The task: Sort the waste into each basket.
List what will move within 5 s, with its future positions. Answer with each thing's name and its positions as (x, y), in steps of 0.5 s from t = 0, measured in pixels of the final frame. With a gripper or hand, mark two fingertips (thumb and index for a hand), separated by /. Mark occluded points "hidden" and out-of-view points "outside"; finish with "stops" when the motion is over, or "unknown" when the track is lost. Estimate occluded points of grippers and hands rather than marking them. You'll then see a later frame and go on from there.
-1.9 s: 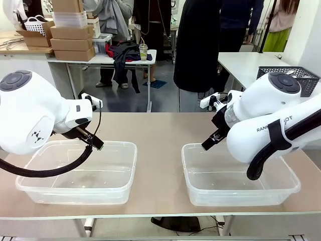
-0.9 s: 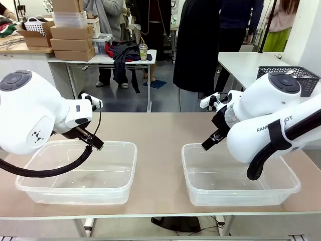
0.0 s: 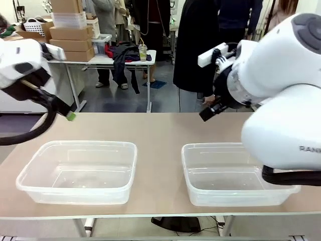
dark perforated basket: hidden hidden (271, 91) (260, 119) (261, 123) (261, 123) (261, 123) (262, 123) (261, 123) (259, 123) (258, 122)
crushed black can: hidden hidden hidden (276, 121) (276, 125) (276, 125) (275, 125) (273, 126) (271, 126) (257, 120) (255, 121)
crushed red can: hidden hidden (257, 83) (250, 104) (252, 106) hidden hidden hidden hidden (246, 110) hidden
crushed red can: hidden hidden (281, 92) (262, 124) (261, 127) (261, 127) (259, 125) (256, 124) (256, 125) (252, 124) (250, 124)
clear plastic bottle: hidden hidden hidden (251, 113) (252, 115) hidden hidden hidden hidden (265, 120) (262, 117)
hand on the left: outside outside (154, 99)/(151, 100) (173, 110)/(170, 113) (179, 111)/(175, 113) outside outside (259, 111)/(255, 118) (252, 115)/(249, 120) (241, 110)/(243, 118) (259, 115)/(258, 122)
hand on the right: (205, 103)/(209, 105) (232, 89)/(237, 89) (259, 76)/(266, 73) (264, 101)/(272, 99) (267, 104)/(275, 102) outside outside (264, 128)/(277, 131) (269, 125)/(279, 130) (250, 113)/(264, 122) outside
robot's left gripper: (73, 118)/(54, 108) (82, 118)/(68, 112) (38, 89)/(45, 104) (41, 91)/(47, 106) (42, 98)/(45, 110) (41, 123)/(33, 122) (36, 132)/(27, 129) (35, 151)/(15, 143) (31, 164)/(8, 157) (41, 171)/(19, 167) (37, 166)/(34, 165)
robot's right gripper: (227, 102)/(204, 116) (222, 96)/(198, 98) (295, 60)/(287, 30) (293, 61)/(282, 33) (276, 72)/(263, 47) (177, 141)/(153, 130) (164, 137)/(141, 127) (150, 157)/(125, 150) (153, 163)/(127, 160) (151, 166)/(127, 165) (145, 170)/(129, 170)

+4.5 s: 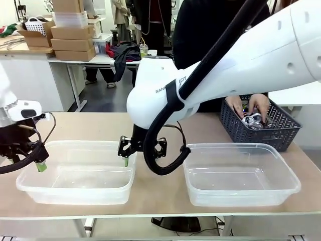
clear plastic bin: (78, 172) (78, 172) (79, 171) (79, 169) (82, 149) (89, 136) (115, 132) (158, 125) (177, 126) stops
dark perforated basket: (259, 123) (258, 122) (258, 122) (256, 121) (252, 120) stops
crushed black can: (257, 120) (255, 121) (253, 122) (247, 121) (243, 118) (242, 106) hidden hidden hidden hidden hidden
crushed red can: (252, 124) (250, 124) (250, 125) (247, 125) (246, 121) (244, 112) hidden hidden hidden hidden hidden
clear plastic bottle: (265, 120) (262, 117) (261, 117) (259, 116) (256, 115) stops
hand on the left: (241, 110)/(243, 118) (259, 115)/(258, 122) (256, 118)/(254, 124) (251, 114)/(250, 122) (246, 110)/(245, 118) (239, 105)/(238, 117) (244, 107)/(242, 119) outside outside outside outside
hand on the right: (250, 113)/(264, 122) outside outside outside (242, 102)/(246, 108) (244, 98)/(253, 106) (242, 102)/(248, 112) (242, 111)/(246, 119) outside outside outside
robot's left gripper: (41, 171)/(19, 167) (37, 166)/(34, 165) (41, 159)/(36, 159) (40, 157)/(37, 157) (37, 142)/(34, 142) (43, 120)/(40, 120) (50, 126)/(47, 126) (102, 105)/(99, 106) (120, 108)/(118, 109) stops
robot's right gripper: (151, 166)/(127, 165) (145, 170)/(129, 170) (136, 171)/(133, 171) (136, 170)/(134, 170) (145, 149)/(144, 149) (153, 135)/(151, 135) (164, 131)/(162, 131) (217, 121)/(215, 121) (232, 124)/(230, 124) stops

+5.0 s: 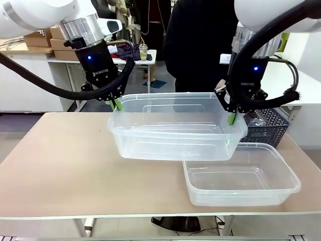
clear plastic bin: (178, 127) (178, 127) (178, 127) (178, 127) (178, 127) (178, 127) (178, 127) (178, 127) (178, 127) (178, 127) (172, 116)
crushed black can: hidden (200, 71) (165, 81) (134, 132) (136, 132) (136, 132) (135, 132) (135, 132) (135, 132) (135, 132) (135, 118)
crushed red can: hidden hidden hidden hidden (183, 71) (176, 121) (162, 135) (161, 135) (160, 135) (160, 135) (157, 123)
crushed red can: hidden hidden hidden hidden hidden hidden (215, 74) (198, 100) (194, 124) (193, 123) (189, 114)
hand on the left: outside (193, 67)/(212, 82) (163, 65)/(156, 89) (212, 56)/(213, 66) (187, 64)/(182, 77) (192, 89)/(184, 98) (210, 68)/(215, 78) (192, 67)/(190, 78) (177, 92)/(172, 96) (166, 86)/(164, 93) (133, 75)/(147, 95)
hand on the right: outside outside outside outside outside outside (232, 71)/(228, 80) (251, 77)/(249, 85) (263, 80)/(262, 88) outside (210, 79)/(201, 101)
robot's left gripper: (121, 109)/(118, 110) (121, 109)/(118, 110) (121, 109)/(118, 110) (121, 109)/(118, 110) (121, 110)/(118, 110) (121, 110)/(118, 110) (121, 110)/(118, 110) (121, 110)/(118, 110) (121, 110)/(118, 110) (121, 110)/(118, 110) (124, 99)/(121, 99)
robot's right gripper: (232, 124)/(231, 124) (232, 124)/(231, 124) (232, 124)/(231, 124) (232, 124)/(231, 124) (232, 124)/(231, 124) (232, 124)/(231, 124) (232, 124)/(231, 124) (232, 124)/(231, 124) (232, 124)/(231, 124) (232, 124)/(231, 124) (224, 119)/(223, 119)

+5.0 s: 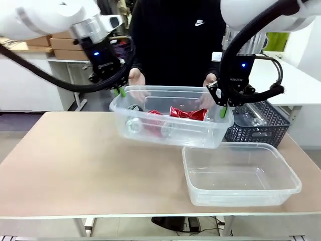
clear plastic bin: (172, 116) (171, 110) (172, 109) (172, 108) (171, 106) (171, 109) (170, 111) (168, 110) (152, 104) (79, 108) (81, 102)
crushed black can: (135, 118) (138, 114) (141, 113) (141, 112) (141, 111) (141, 111) (141, 112) (140, 111) (135, 101) (90, 98) (91, 95)
crushed red can: (157, 123) (163, 114) (166, 111) (166, 111) (167, 110) (166, 111) (164, 113) (163, 112) (147, 105) (86, 107) (76, 111)
crushed red can: (189, 114) (186, 107) (185, 105) (185, 105) (185, 103) (184, 106) (183, 108) (182, 108) (167, 104) (93, 112) (84, 102)
hand on the left: (133, 75)/(147, 95) (136, 82)/(144, 98) (137, 84)/(143, 100) (138, 85)/(143, 99) (140, 83)/(143, 98) (140, 84)/(143, 99) (139, 85)/(143, 101) (139, 84)/(143, 100) (127, 78)/(132, 94) (90, 80)/(95, 93) (98, 79)/(101, 91)
hand on the right: (210, 79)/(201, 101) (202, 81)/(198, 99) (200, 82)/(199, 99) (200, 83)/(199, 99) (201, 82)/(200, 97) (200, 84)/(198, 100) (199, 86)/(197, 102) (198, 86)/(197, 102) (188, 83)/(191, 107) (193, 79)/(190, 92) (222, 74)/(218, 82)
robot's left gripper: (124, 99)/(121, 99) (128, 94)/(126, 95) (129, 97)/(127, 98) (129, 97)/(126, 98) (137, 88)/(125, 91) (137, 75)/(116, 83) (136, 80)/(114, 87) (137, 79)/(114, 86) (142, 75)/(119, 83) (110, 90)/(84, 94) (114, 89)/(88, 93)
robot's right gripper: (224, 119)/(223, 119) (212, 109)/(211, 109) (215, 107)/(213, 107) (215, 108)/(213, 107) (217, 100)/(207, 100) (223, 88)/(201, 85) (227, 94)/(203, 91) (226, 92)/(202, 90) (228, 92)/(202, 89) (305, 115)/(268, 113) (301, 117)/(265, 115)

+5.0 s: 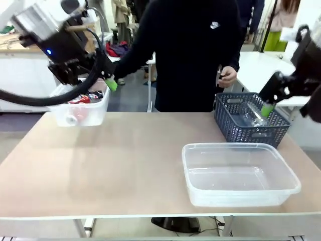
clear plastic bin: (81, 102) hidden hidden (65, 122) stops
clear plastic bin: (238, 174) (238, 174) (238, 174) (239, 174) (241, 174) (241, 174) (241, 174) (240, 174) (238, 174) (238, 174) (234, 147)
crushed black can: (91, 95) hidden hidden hidden (80, 112) stops
crushed red can: (76, 111) hidden hidden hidden (60, 135) stops
crushed red can: (84, 102) hidden hidden hidden (67, 120) stops
clear plastic bottle: (254, 115) (254, 115) (254, 115) (254, 115) (255, 115) (258, 116) (260, 116) (259, 116) (255, 114) (249, 118) (250, 120)
crushed clear plastic bottle: (246, 116) (246, 116) (246, 116) (246, 116) (246, 117) (248, 117) (246, 118) (241, 117) (237, 117) stops
hand on the left: (98, 79)/(101, 91) outside outside outside outside outside (259, 109)/(257, 119) (247, 108)/(239, 113) (243, 106)/(237, 113) (240, 110)/(235, 118) (240, 107)/(237, 115)
hand on the right: (222, 74)/(218, 82) (220, 70)/(216, 77) (216, 73)/(213, 79) (222, 75)/(219, 80) (234, 78)/(234, 84) (240, 91)/(250, 98) (246, 103)/(262, 109) (249, 110)/(265, 113) (246, 110)/(266, 115) (242, 119)/(258, 125) (246, 111)/(257, 118)
robot's left gripper: (114, 89)/(88, 93) (195, 164)/(159, 159) (226, 183)/(187, 174) (222, 185)/(190, 180) (220, 179)/(190, 177) (213, 177)/(184, 176) (205, 176)/(182, 176) (194, 177)/(179, 177) (187, 175)/(183, 175) (186, 175)/(185, 175) (174, 151)/(173, 151)
robot's right gripper: (301, 117)/(265, 115) outside/(307, 148) outside/(308, 151) (319, 165)/(286, 158) (308, 174)/(278, 167) (307, 174)/(277, 167) (296, 182)/(280, 179) (287, 176)/(284, 175) (282, 174)/(280, 174) (282, 173)/(281, 173) (286, 147)/(284, 147)

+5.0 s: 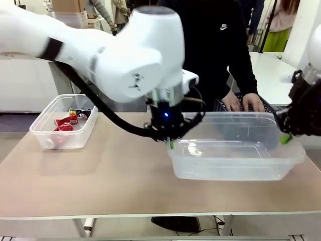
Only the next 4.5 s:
clear plastic bin: (234, 147) (226, 142) (196, 132) (180, 129) (183, 133) stops
clear plastic bottle: (250, 120) (248, 121) (246, 120) (245, 117) (244, 112) (217, 92) (180, 91) (177, 125) stops
crushed clear plastic bottle: (237, 119) (235, 119) (235, 119) (236, 116) (236, 112) hidden hidden hidden (189, 77) (177, 126)
hand on the left: (240, 107)/(237, 115) (237, 107)/(234, 115) outside outside (226, 98)/(222, 106) (207, 75)/(202, 95) (180, 81)/(171, 89) (185, 125)/(175, 130) (190, 78)/(185, 88) (193, 96)/(187, 105)
hand on the right: (246, 111)/(257, 118) (244, 110)/(255, 117) (245, 110)/(257, 122) (247, 107)/(258, 119) (249, 100)/(257, 109) outside (245, 103)/(250, 110) (247, 102)/(252, 108) outside outside
robot's left gripper: (174, 151)/(173, 151) (175, 152)/(174, 152) (143, 125)/(141, 126) (129, 134)/(128, 134) (134, 136)/(133, 136) stops
robot's right gripper: (286, 147)/(284, 147) (285, 148)/(283, 148) (238, 128)/(237, 128) (220, 128)/(219, 128) (224, 130)/(223, 130) stops

